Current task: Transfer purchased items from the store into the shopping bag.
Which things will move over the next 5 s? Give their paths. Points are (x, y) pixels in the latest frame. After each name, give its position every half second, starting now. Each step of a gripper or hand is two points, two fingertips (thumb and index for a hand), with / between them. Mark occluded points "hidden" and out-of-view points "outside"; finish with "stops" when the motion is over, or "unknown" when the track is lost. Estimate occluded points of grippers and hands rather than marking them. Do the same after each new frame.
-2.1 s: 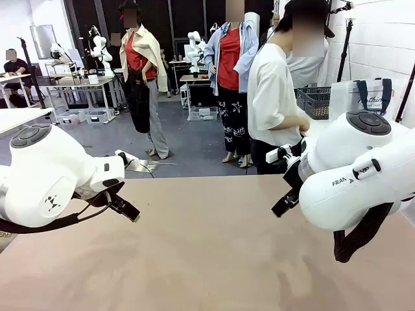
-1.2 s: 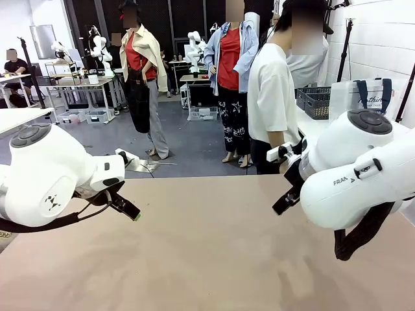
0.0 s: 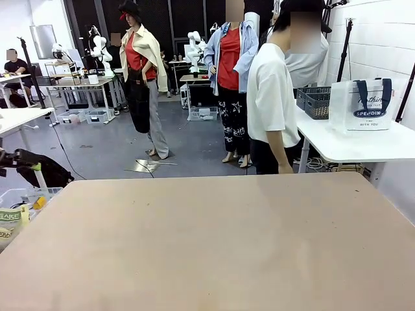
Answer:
translucent shopping bag with navy handles: (363, 107) (363, 107) (363, 107) (349, 100) (332, 92) (314, 89) (287, 97) (252, 113) (224, 128) (209, 164) (214, 188)
hand on the left: (294, 176)/(290, 185) (299, 151)/(290, 160) (326, 117)/(333, 122) (321, 107)/(331, 110) (307, 104)/(316, 106) (289, 104)/(297, 105) (258, 111)/(265, 113) (231, 117)/(238, 121) outside outside outside
hand on the right: outside outside outside outside outside outside outside (273, 164)/(276, 170) (281, 174)/(285, 181) (276, 175)/(280, 182) (271, 175)/(275, 182)
robot's left gripper: (37, 168)/(6, 173) (24, 170)/outside stops
robot's right gripper: outside outside/(412, 165) outside stops

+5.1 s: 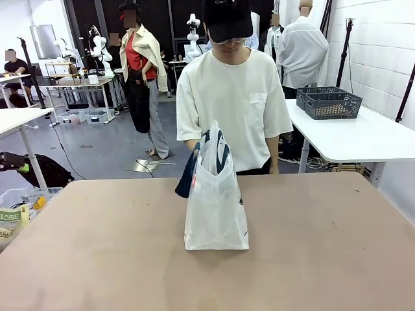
hand on the left: outside outside outside outside outside outside (270, 166)/(268, 174) outside outside (332, 103)/(342, 105) (327, 107)/(337, 110)
hand on the right: (270, 175)/(274, 182) (268, 175)/(272, 182) (266, 175)/(270, 182) (265, 173)/(269, 178) (265, 170)/(269, 175) outside outside outside outside outside outside
robot's left gripper: (26, 169)/outside (26, 169)/outside (49, 154)/(20, 158) (99, 131)/(74, 130) (152, 117)/(130, 115) (153, 118)/(131, 115) (184, 115)/(163, 112) (207, 124)/(186, 121) (209, 131)/(190, 128) (212, 132)/(193, 129) (217, 137)/(198, 133)
robot's right gripper: outside outside outside/(403, 152) (394, 122)/(358, 124) (335, 118)/(303, 122) (335, 117)/(304, 121) (292, 117)/(261, 123) (257, 132)/(226, 138) (244, 137)/(212, 142) (241, 152)/(209, 157) (241, 153)/(209, 158)

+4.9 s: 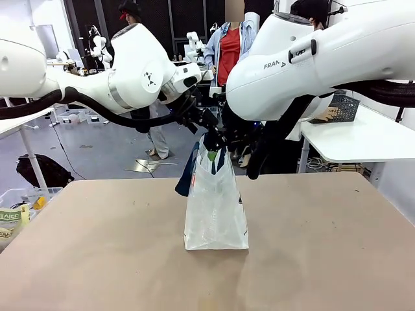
translucent shopping bag with navy handles: (215, 193) (215, 193) (215, 192) (210, 187) (197, 181) (196, 187) stops
dark gray plastic basket: (330, 109) (325, 111) (326, 111) (326, 110) (322, 110) (303, 115) (275, 134) (261, 146) (272, 162) (278, 182) (280, 188)
brown spiral notebook: hidden hidden hidden hidden hidden hidden hidden (252, 141) (261, 157) (265, 179) (267, 186)
black stapler: hidden hidden hidden hidden hidden hidden hidden hidden (283, 155) (289, 178) (290, 185)
white marker: hidden hidden hidden hidden hidden hidden hidden hidden (284, 161) (290, 185) hidden
hand on the left: (328, 106)/(338, 109) (322, 110)/(331, 113) (324, 110)/(333, 113) (322, 109)/(332, 112) (313, 112)/(324, 115) outside (239, 119)/(245, 126) (230, 115)/(232, 128) (240, 145)/(239, 159) (243, 168)/(241, 179) (242, 174)/(242, 186)
hand on the right: outside outside outside outside outside outside outside outside (296, 132)/(300, 141) (295, 148)/(305, 159) (296, 155)/(304, 164)
robot's left gripper: (217, 136)/(197, 132) (213, 142)/(195, 138) (209, 143)/(200, 141) (196, 139)/(196, 139) (161, 135)/(161, 135) (156, 144)/(156, 144) stops
robot's right gripper: (241, 154)/(209, 159) (238, 154)/(212, 158) (230, 157)/(221, 159) (231, 156)/(229, 156) (236, 155)/(235, 155) stops

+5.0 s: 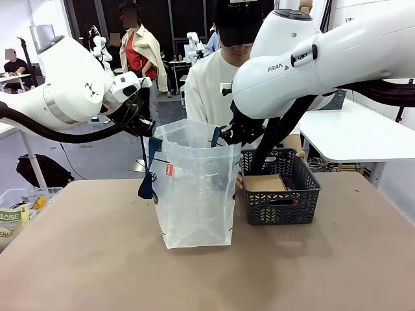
brown spiral notebook: (267, 186) (267, 186) (267, 186) (267, 186) (267, 186) (267, 185) (256, 150) (209, 87) (201, 141) (204, 185) (205, 203)
hand on the left: (242, 174)/(242, 186) (242, 174)/(242, 186) (242, 174)/(242, 186) (243, 167)/(242, 179) (247, 150)/(243, 162) (267, 178)/(268, 189) (252, 136)/(246, 141) (209, 75)/(212, 71) (220, 114)/(218, 119) (259, 154)/(250, 169) (276, 175)/(271, 189)

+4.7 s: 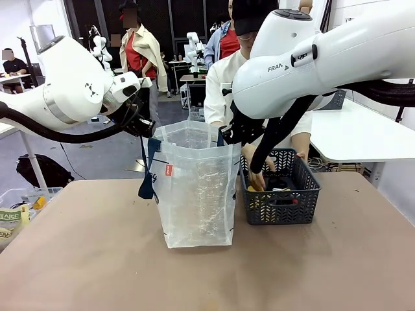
tape roll with yellow core: (278, 184) (278, 184) (278, 184) (281, 184) (276, 165) (221, 111) (189, 130) (187, 225) stops
black stapler: (290, 185) (290, 185) (290, 185) (291, 183) (282, 162) (227, 110) (199, 128) (178, 222) stops
hand on the left: (274, 170)/(263, 189) (278, 178)/(276, 190) (282, 184)/(285, 192) (289, 182)/(284, 193) (278, 153)/(276, 168) (224, 99)/(220, 113) (203, 118)/(194, 125) (220, 95)/(211, 102) (278, 181)/(271, 189) (280, 183)/(272, 189) (283, 183)/(272, 187)

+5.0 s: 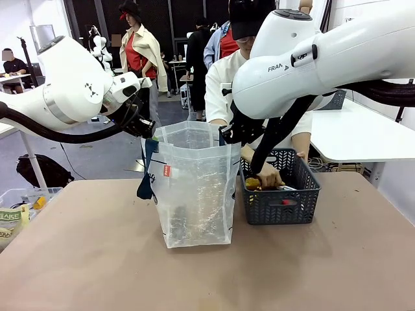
yellow utility knife: (266, 190) (261, 145) (202, 106) (197, 176) (195, 219) stops
yellow tape measure: (253, 183) (253, 183) (253, 183) (253, 183) (253, 183) (253, 183) (253, 183) (253, 183) (253, 182) (261, 181) (272, 179)
thin red pen: hidden hidden hidden hidden hidden hidden hidden hidden hidden (269, 181) (286, 179)
hand on the left: (283, 183)/(272, 187) (276, 143)/(267, 147) (213, 104)/(217, 109) (211, 127)/(203, 134) (231, 143)/(219, 150) (262, 160)/(255, 168) (261, 181)/(257, 190) (263, 181)/(258, 190) (265, 182)/(259, 189) (274, 180)/(268, 189) (285, 179)/(285, 189)

